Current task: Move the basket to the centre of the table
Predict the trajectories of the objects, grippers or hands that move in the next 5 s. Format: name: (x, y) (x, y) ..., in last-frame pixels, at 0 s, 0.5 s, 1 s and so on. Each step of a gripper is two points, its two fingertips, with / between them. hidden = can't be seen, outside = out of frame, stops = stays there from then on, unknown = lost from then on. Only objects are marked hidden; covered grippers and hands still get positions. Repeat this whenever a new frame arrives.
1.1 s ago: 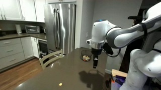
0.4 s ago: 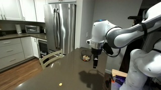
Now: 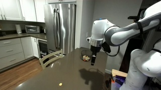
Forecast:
black wire basket with colourful items: (87, 56) (87, 56) (87, 56) (87, 56) (87, 56) (87, 56) (87, 56) (87, 55) (84, 54) (80, 56) (76, 61)
gripper: (93, 58)/(92, 65) (91, 55)/(88, 59) (89, 54)/(85, 57) (87, 53)/(83, 55) (87, 54)/(82, 56) (86, 56)/(82, 57) (84, 56)/(82, 57) (83, 56)/(83, 56) (81, 54)/(81, 54) (78, 55)/(78, 55) (75, 62)/(75, 62)

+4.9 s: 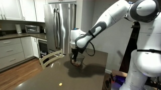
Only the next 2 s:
black wire basket with colourful items: (77, 60) (74, 66) stops
gripper: (75, 61)/(75, 61) (74, 67)/(74, 68) (75, 64)/(74, 68) (74, 57)/(72, 63) (75, 51)/(71, 56)

